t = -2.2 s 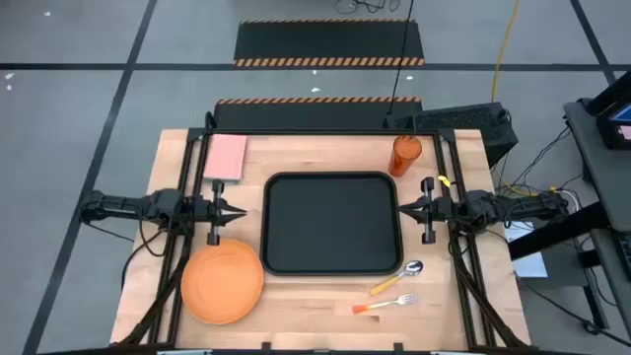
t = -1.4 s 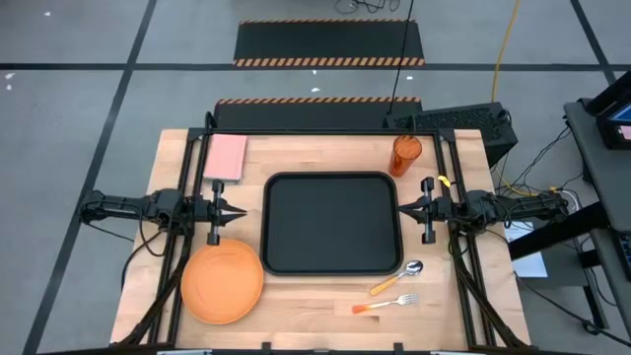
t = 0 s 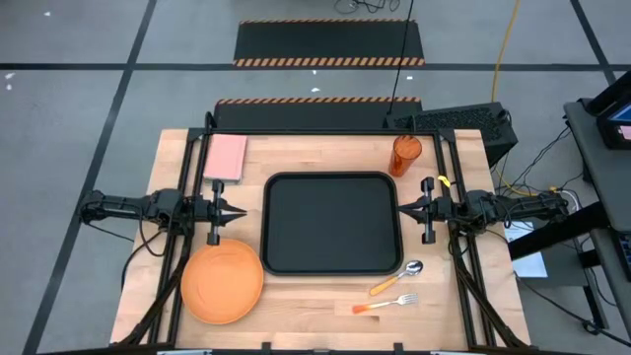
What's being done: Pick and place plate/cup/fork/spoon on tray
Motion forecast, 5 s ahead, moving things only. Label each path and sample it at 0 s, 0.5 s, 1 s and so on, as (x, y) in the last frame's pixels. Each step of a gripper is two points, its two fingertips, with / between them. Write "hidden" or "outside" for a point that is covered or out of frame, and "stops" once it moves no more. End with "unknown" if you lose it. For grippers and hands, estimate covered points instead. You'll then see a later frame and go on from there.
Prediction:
robot's left gripper: (247, 214)/(246, 216) (247, 214)/(246, 216) (246, 213)/(246, 215) (233, 201)/(233, 204) (208, 176)/(207, 178) (225, 169)/(224, 171) (266, 190)/(266, 192) (279, 192)/(279, 194) (284, 193)/(285, 195) stops
robot's right gripper: (397, 210)/(397, 210) (397, 210)/(397, 210) (397, 210)/(397, 210) (397, 210)/(397, 210) (397, 210)/(397, 210) (396, 210)/(396, 210) (398, 207)/(398, 207) (405, 174)/(405, 174) (397, 150)/(400, 146) (396, 156)/(401, 143) (400, 157)/(403, 145)

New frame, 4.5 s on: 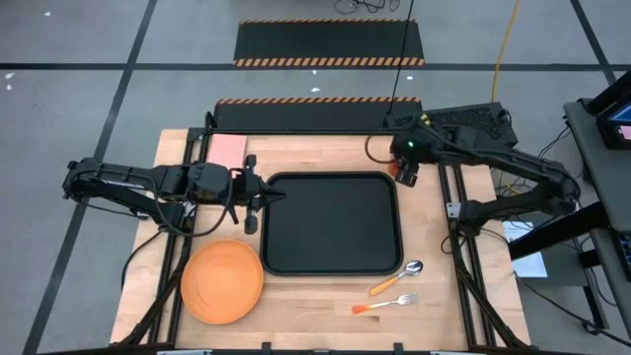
robot's left gripper: (287, 194)/(287, 196) (287, 194)/(287, 196) (287, 194)/(287, 196) (287, 193)/(288, 196) (287, 193)/(288, 196) (288, 193)/(288, 195) (287, 199)/(287, 201) (284, 217)/(284, 220) (283, 221)/(282, 223) (285, 211)/(285, 213) (284, 197)/(285, 199)
robot's right gripper: (396, 156)/(401, 143) (400, 157)/(403, 145) (403, 163)/(406, 153) (406, 162)/(407, 160) (407, 161)/(407, 161) (408, 155)/(408, 155) (409, 157)/(409, 157) (413, 166)/(413, 166) stops

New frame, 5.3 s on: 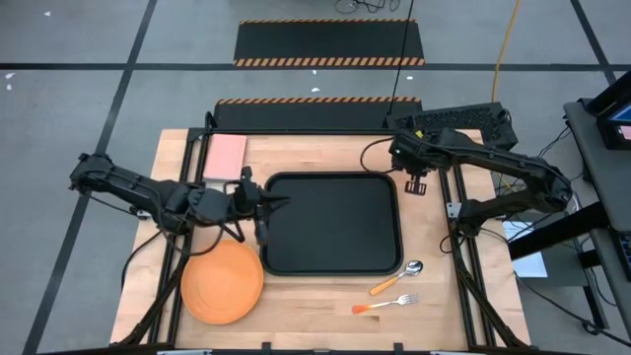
translucent orange cup: hidden hidden hidden (402, 149) (397, 158) (390, 169) (384, 180) stops
robot's left gripper: (291, 197)/(292, 199) (299, 197)/(300, 200) (299, 196)/(300, 199) (300, 196)/(300, 198) (300, 196)/(300, 198) (297, 200)/(298, 202) (297, 205)/(298, 208) stops
robot's right gripper: (413, 162)/(414, 162) (418, 158)/(418, 158) (419, 158)/(419, 158) (412, 159)/(412, 159) (406, 163)/(406, 163) (395, 188)/(395, 187) (388, 189)/(388, 189) (385, 183)/(385, 183) (384, 186)/(384, 185) (382, 188)/(382, 182) (384, 184)/(385, 173)

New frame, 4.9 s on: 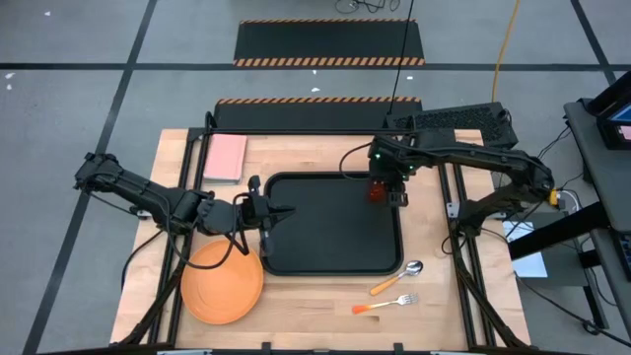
orange plate: (222, 281) (222, 281) (222, 281) (222, 281) (222, 281) (222, 281) (222, 281) (222, 281) (222, 280) (219, 275) (217, 258)
robot's left gripper: (297, 209)/(297, 211) (290, 236)/(290, 238) (279, 272)/(280, 275) (266, 304)/(266, 306) (252, 310)/(258, 322) (244, 298)/(254, 312) (242, 301)/(252, 314) (238, 306)/(247, 319) (239, 314)/(239, 314) (233, 306)/(233, 307) (228, 287)/(229, 288)
robot's right gripper: (384, 187)/(384, 177) (380, 190)/(382, 176) (362, 227)/(363, 213) (360, 247)/(359, 233) (364, 253)/(362, 239) stops

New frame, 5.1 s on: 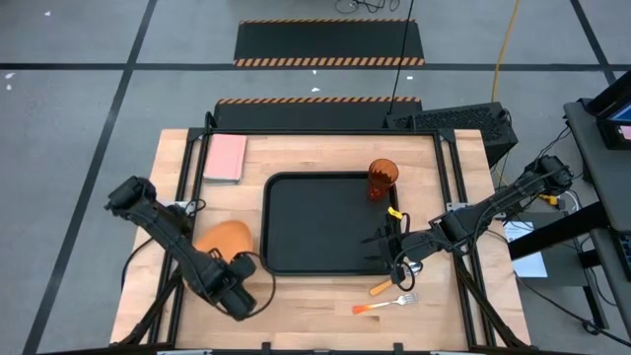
orange plate: (216, 254) (213, 233) (243, 209) (290, 198) (320, 199) (325, 210) (326, 214) (327, 219) stops
robot's left gripper: (229, 283)/(229, 284) (227, 262)/(227, 262) (250, 245)/(251, 246) (288, 230)/(288, 230) (312, 232)/(312, 233) (316, 245)/(316, 245) (317, 248)/(317, 248) (319, 250)/(319, 253) (313, 238)/(313, 241) (324, 227)/(325, 230) (327, 228)/(327, 231)
robot's right gripper: (363, 256)/(360, 242) (360, 245)/(358, 231) (361, 236)/(360, 222) (377, 226)/(377, 211) (385, 221)/(385, 207) stops

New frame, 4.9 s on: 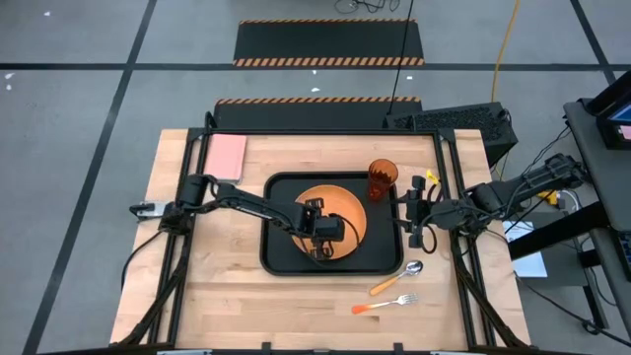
robot's left gripper: (325, 227)/(326, 230) (331, 231)/(331, 234) (337, 231)/(337, 233) (343, 234)/(343, 236) (351, 239)/(351, 242) (340, 260)/(340, 263) (326, 266)/(327, 269) (322, 277)/(323, 280) (323, 287)/(324, 290) (329, 290)/(330, 293) (338, 300)/(338, 303)
robot's right gripper: (386, 217)/(387, 203) (386, 217)/(387, 203) (386, 217)/(387, 203) (386, 217)/(388, 204) (386, 219)/(388, 205) (388, 268)/(387, 255) (391, 308)/(390, 294) (389, 314)/(387, 300) (386, 311)/(384, 300) (386, 305)/(386, 304) (384, 306)/(384, 306)

